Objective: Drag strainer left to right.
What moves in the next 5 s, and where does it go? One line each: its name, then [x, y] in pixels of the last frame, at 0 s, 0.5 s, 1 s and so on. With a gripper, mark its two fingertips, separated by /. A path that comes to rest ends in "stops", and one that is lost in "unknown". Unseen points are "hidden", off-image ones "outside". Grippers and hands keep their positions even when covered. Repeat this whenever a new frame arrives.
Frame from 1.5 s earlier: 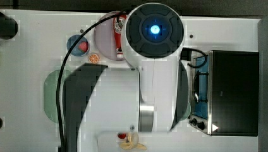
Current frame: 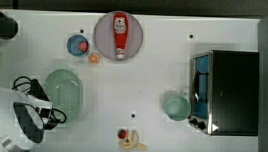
green oval strainer: [63, 96] [63, 96] [63, 96] [63, 96] [67, 95] [76, 93] [98, 92] [112, 92] [125, 92] [138, 92] [143, 92]
gripper: [55, 121]/[44, 103] [49, 112]/[47, 92] [64, 105]/[64, 87] [71, 107]/[71, 90] [81, 105]/[81, 88] [90, 101]/[91, 84] [108, 100]/[109, 83] [131, 99]/[131, 82] [138, 99]/[138, 82] [149, 99]/[150, 82] [153, 103]/[153, 86]

